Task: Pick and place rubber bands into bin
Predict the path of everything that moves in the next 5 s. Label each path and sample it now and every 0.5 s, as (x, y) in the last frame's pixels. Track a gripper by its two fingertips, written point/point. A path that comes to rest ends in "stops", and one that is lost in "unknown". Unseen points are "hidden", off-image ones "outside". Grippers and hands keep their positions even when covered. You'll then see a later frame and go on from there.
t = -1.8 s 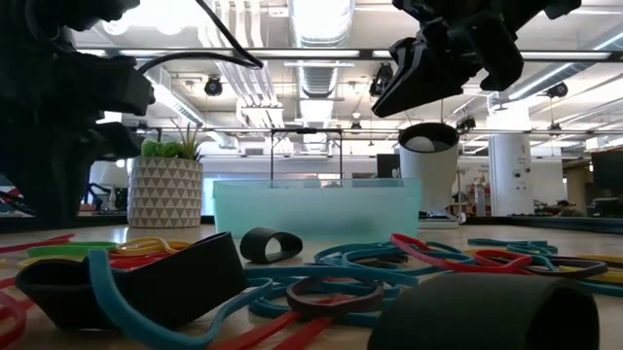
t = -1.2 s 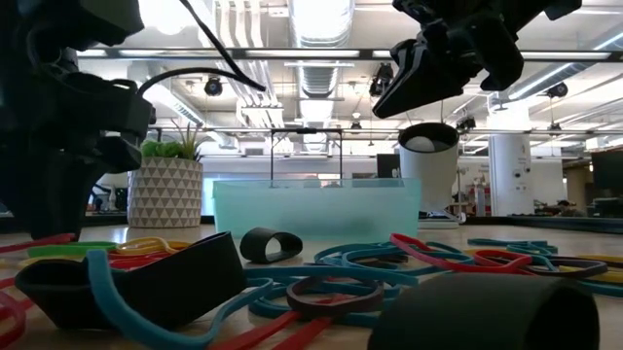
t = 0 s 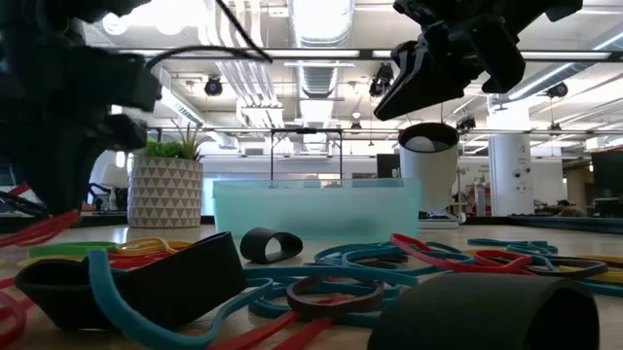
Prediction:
red rubber band: (33, 233) (215, 124) (273, 111) (297, 184) (312, 187) hidden hidden hidden hidden hidden hidden
robot's left gripper: (68, 215)/(67, 215) (219, 94)/(219, 94) (282, 90)/(282, 91) (293, 168)/(293, 168) (309, 172)/(309, 172) (309, 168)/(310, 169) (213, 153)/(212, 152) (179, 148)/(174, 146) (101, 199)/(93, 197) (56, 196)/(43, 192) (46, 220)/(33, 218)
robot's right gripper: (380, 117)/(378, 116) (386, 125)/(384, 125) (416, 142)/(413, 142) (426, 146)/(422, 145) (428, 150)/(423, 149) (428, 150)/(423, 149) (432, 157)/(428, 155) stops

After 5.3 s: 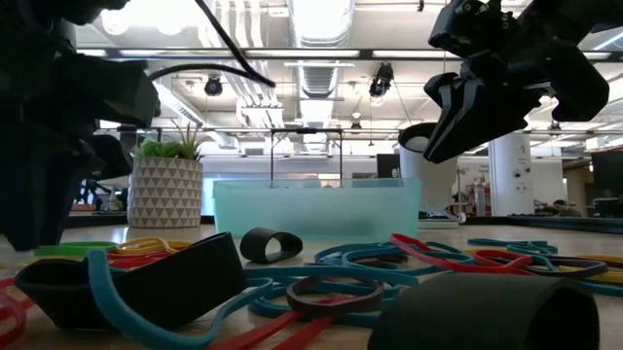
green rubber band: (76, 249) (75, 249) (74, 250) (72, 250) (71, 250) (71, 250) (71, 250) (71, 250) (71, 250) (75, 240) (113, 200)
robot's left gripper: (37, 249)/(23, 248) (34, 257)/(20, 257) (29, 256)/(26, 256) (92, 159)/(90, 158) (84, 180)/(81, 179) (57, 232)/(44, 231) (45, 241)/(29, 240) (39, 254)/(23, 254) (26, 261)/(24, 261) (34, 247)/(34, 247) (103, 182)/(103, 182)

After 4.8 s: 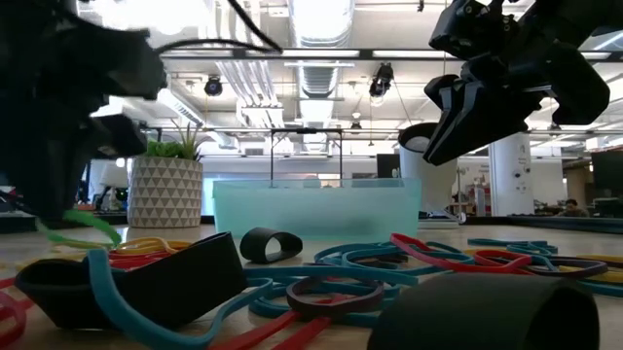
green rubber band: (79, 229) (163, 157) (247, 148) (286, 170) hidden hidden hidden hidden hidden hidden hidden
teal rubber band: (507, 243) (507, 243) (507, 243) (507, 243) (507, 243) (507, 243) (518, 243) (523, 242) (527, 244) (534, 246) (533, 245)
teal rubber band: (532, 250) (532, 250) (532, 250) (532, 250) (532, 250) (532, 250) (538, 250) (542, 250) (549, 251) (556, 251) (554, 252)
robot's left gripper: (56, 217)/(56, 217) (188, 135)/(188, 135) (280, 108)/(280, 108) (292, 158)/(292, 158) (299, 161)/(300, 161) (301, 149)/(302, 151) (293, 105)/(293, 103) (279, 119)/(279, 117) stops
robot's right gripper: (432, 162)/(428, 160) (432, 162)/(428, 161) (433, 163)/(428, 161) (463, 186)/(458, 184) (502, 203)/(496, 203) (513, 225)/(506, 223) (543, 247)/(531, 244) (552, 263)/(529, 258) (589, 264)/(562, 262) outside/(599, 269) (607, 284)/(576, 277)

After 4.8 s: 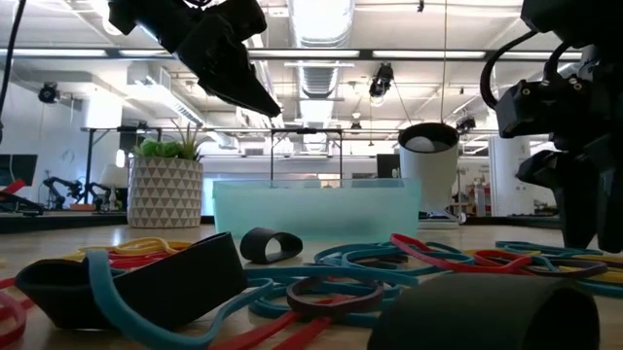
teal rubber band: (535, 246) (531, 243) (529, 243) (515, 243) (466, 189) (431, 149) hidden hidden hidden hidden hidden
teal rubber band: (559, 252) (547, 252) (533, 251) (516, 250) (499, 252) (489, 253) stops
robot's left gripper: (279, 116)/(278, 113) (281, 114)/(279, 111) (281, 113)/(280, 110) (284, 110)/(283, 107) (285, 109)/(284, 105) (285, 102)/(284, 98) (284, 96)/(283, 92) (282, 95)/(280, 91) (227, 93)/(211, 83) (210, 77)/(189, 65) (212, 78)/(191, 67)
robot's right gripper: outside/(592, 277) (587, 285)/(562, 276) (564, 281)/(554, 277) (546, 260)/(545, 260) (497, 180)/(497, 180) (406, 89)/(406, 89) (370, 158)/(370, 157) (370, 159)/(369, 159) (472, 111)/(451, 123) (576, 166)/(545, 173) (514, 213)/(493, 209)

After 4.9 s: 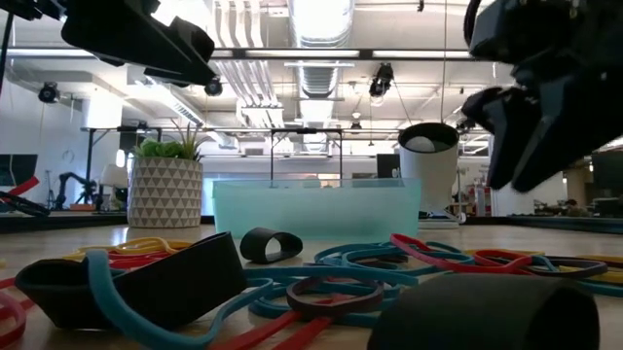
teal rubber band: (489, 253) (481, 251) (473, 250) (461, 246) (431, 229) (426, 229) (437, 240) (443, 246) stops
yellow rubber band: (505, 255) (508, 254) (510, 254) (502, 238) (453, 158) (417, 119) (389, 107) (363, 119) (349, 147) hidden hidden
robot's left gripper: (212, 78)/(191, 67) (212, 78)/(191, 68) (212, 78)/(191, 69) (212, 79)/(191, 70) (210, 84)/(189, 75) (211, 88)/(190, 80) (211, 86)/(191, 78) (212, 85)/(192, 77) (215, 102)/(198, 97) (226, 147)/(205, 146) (261, 211)/(241, 228)
robot's right gripper: (514, 192)/(493, 190) (519, 247)/(498, 244) (515, 282)/(503, 277) (486, 217)/(486, 217) (441, 89)/(441, 89) (398, 30)/(398, 30) (390, 18)/(390, 18) (358, 94)/(358, 94) (356, 130)/(356, 130) (361, 122)/(356, 125) (379, 105)/(369, 108)

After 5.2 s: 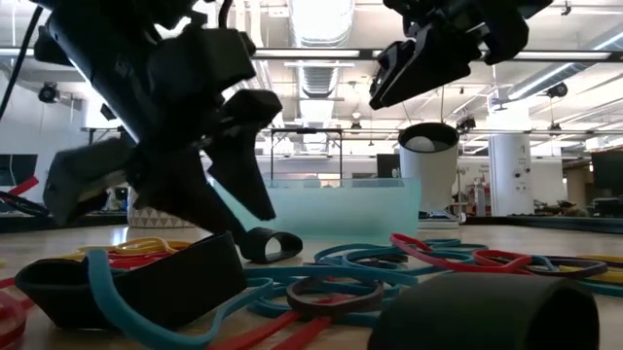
small wide black rubber band: (271, 246) (287, 244) (304, 248) (305, 250) (303, 242) (298, 171) (298, 152) (316, 221) stops
robot's left gripper: (267, 222)/(246, 240) (294, 217)/(273, 235) (307, 213)/(287, 230) (311, 251)/(285, 270) (302, 255)/(302, 256) (307, 121)/(307, 121) (306, 149)/(306, 149) (301, 145)/(300, 148) (254, 84)/(246, 79) (221, 54)/(204, 44) (214, 66)/(196, 57)
robot's right gripper: (385, 104)/(375, 107) (389, 102)/(379, 104) (393, 102)/(384, 105) (398, 107)/(389, 110) (405, 121)/(397, 123) (419, 151)/(413, 151) (428, 149)/(422, 149) (437, 158)/(432, 159) (477, 193)/(466, 193) (476, 205)/(455, 207) (466, 224)/(446, 223)

